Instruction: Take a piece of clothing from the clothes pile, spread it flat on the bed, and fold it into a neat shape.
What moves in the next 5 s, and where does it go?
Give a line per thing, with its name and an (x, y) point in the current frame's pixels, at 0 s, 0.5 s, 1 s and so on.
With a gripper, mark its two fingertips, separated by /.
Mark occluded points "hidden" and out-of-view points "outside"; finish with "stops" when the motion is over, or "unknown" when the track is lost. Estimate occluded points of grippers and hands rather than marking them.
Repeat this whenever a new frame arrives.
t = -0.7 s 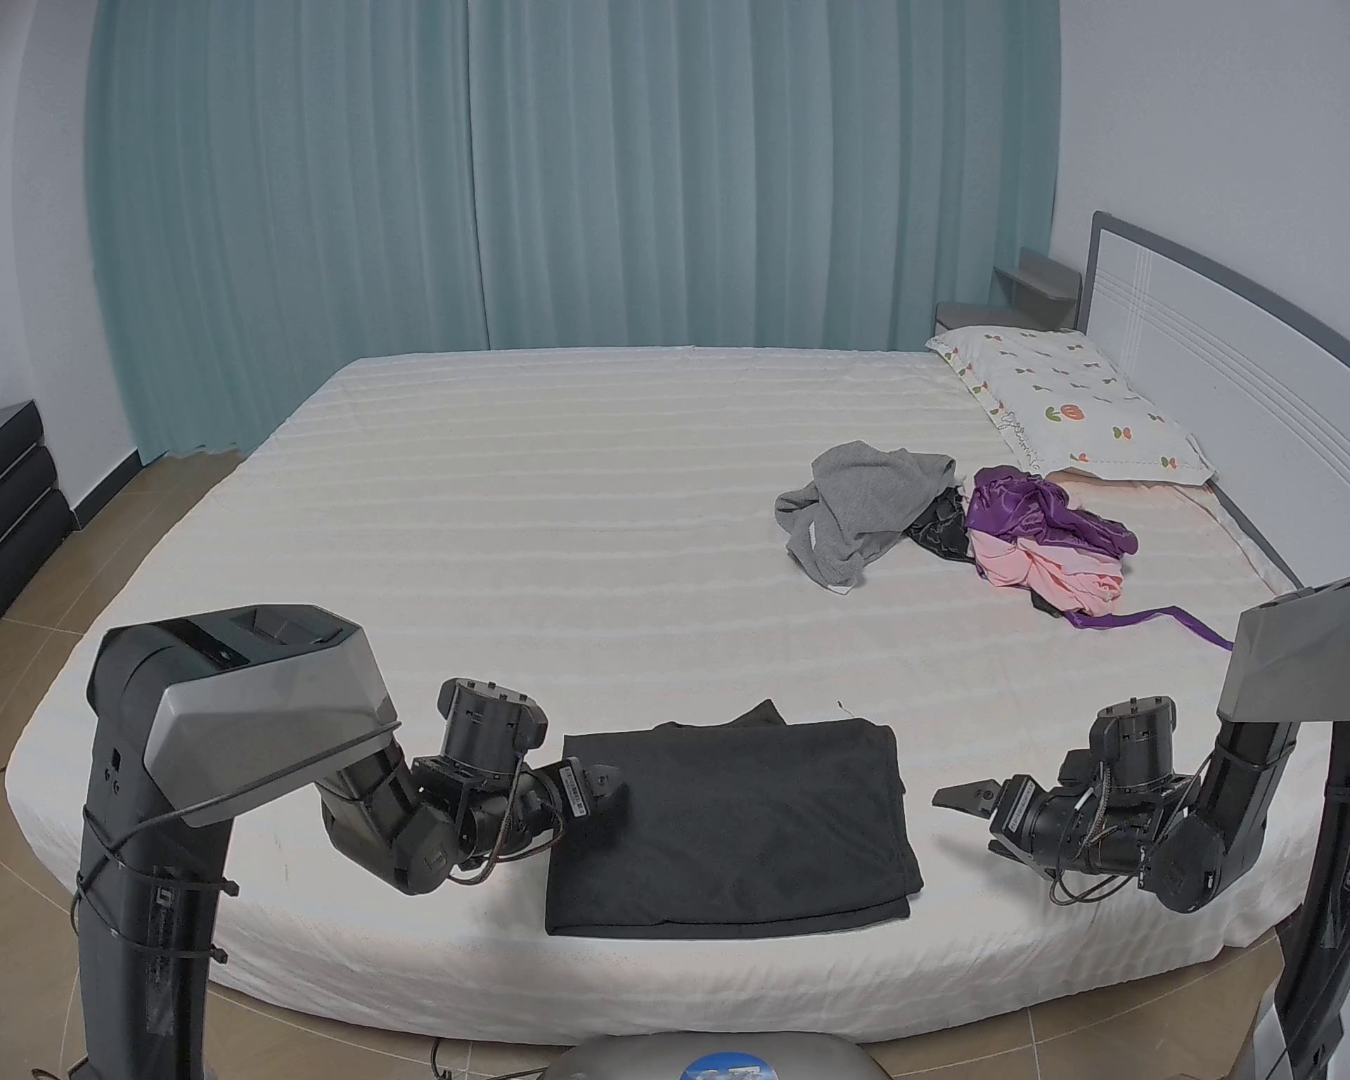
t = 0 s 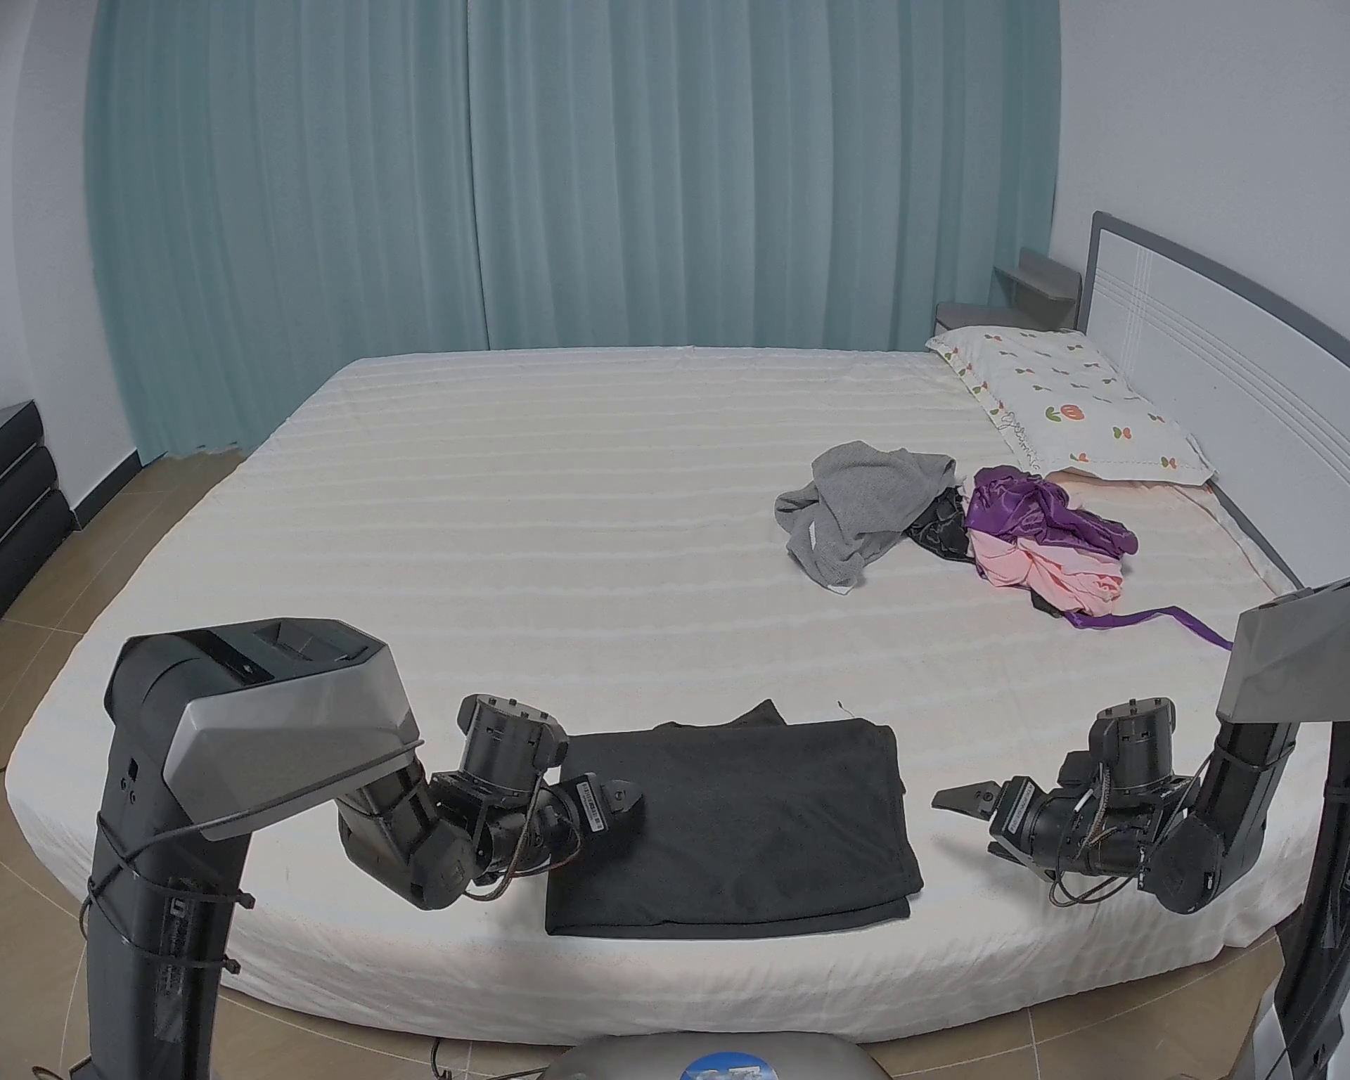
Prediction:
folded black garment: (730, 825) (728, 825) (725, 825) (724, 825) (728, 828) (726, 832) (716, 838) (714, 845) (721, 854) stops
robot's left gripper: (549, 821)/(633, 794) (589, 807)/(594, 805) (580, 805)/(586, 802) (573, 805)/(579, 802) (568, 806)/(573, 804) (555, 807)/(560, 804) (545, 819)/(551, 816) (542, 816)/(547, 814) (552, 829)/(557, 827) (510, 844)/(595, 804) (476, 804)/(552, 754)

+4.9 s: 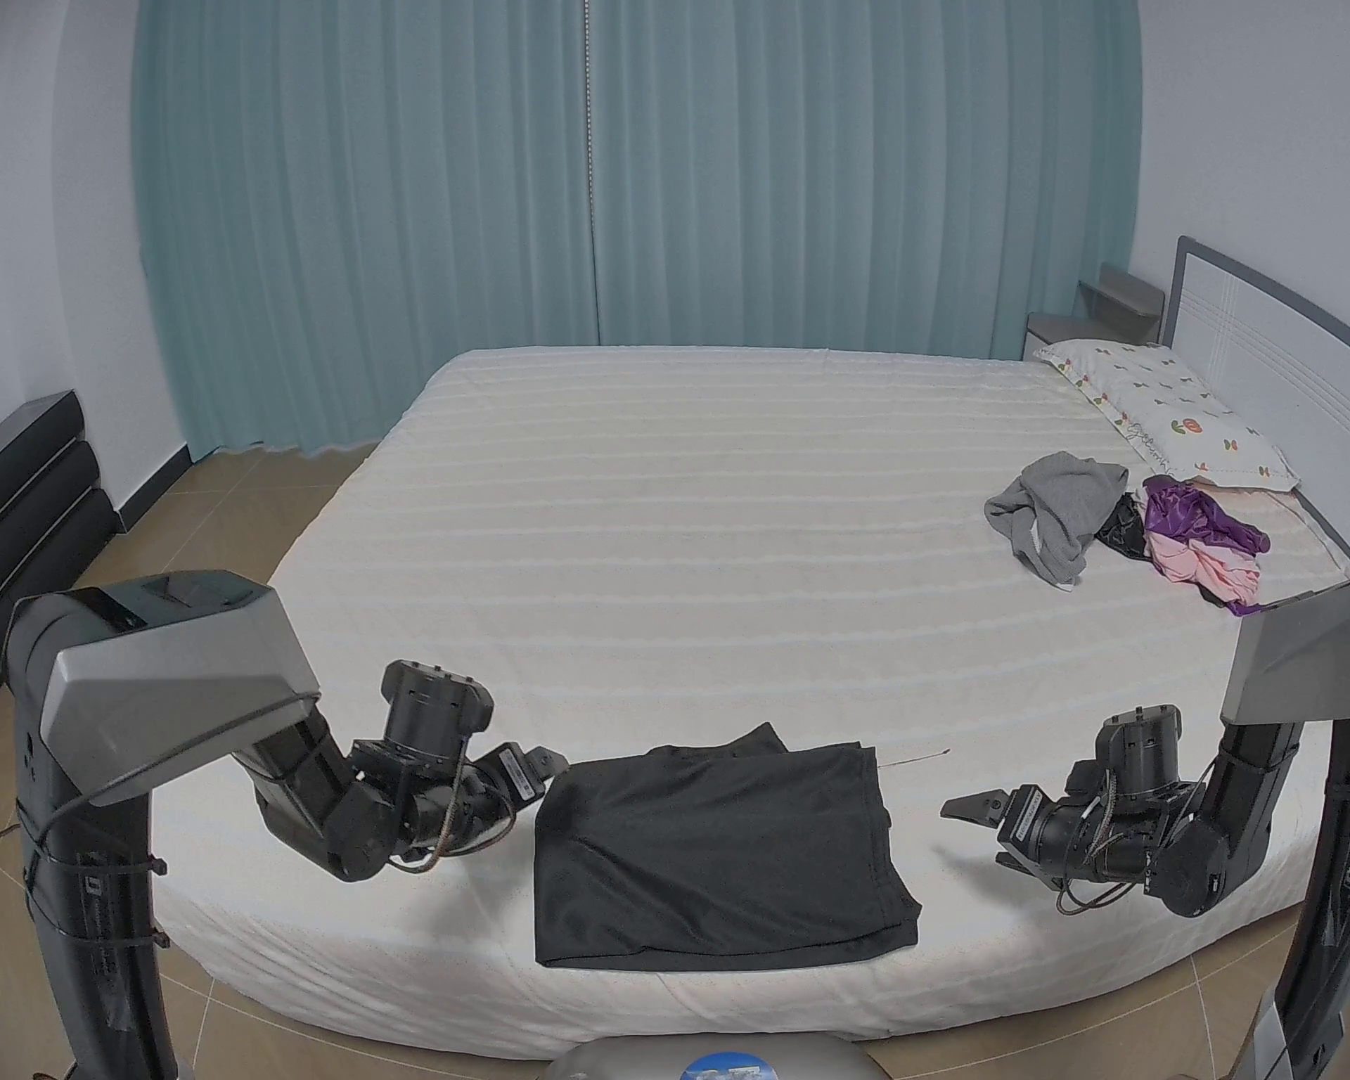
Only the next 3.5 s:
robot's left gripper: (485, 815)/(564, 769) (460, 770)/(524, 701) (369, 675)/(433, 592) (192, 607)/(266, 525) (74, 616)/(151, 549) outside/(4, 649) outside outside
robot's right gripper: (946, 810)/(1000, 857) (939, 782)/(991, 829) (993, 702)/(1044, 753) (1133, 639)/(1185, 668) (1184, 770)/(1240, 752) (1279, 859)/(1334, 785) (1342, 916)/outside outside

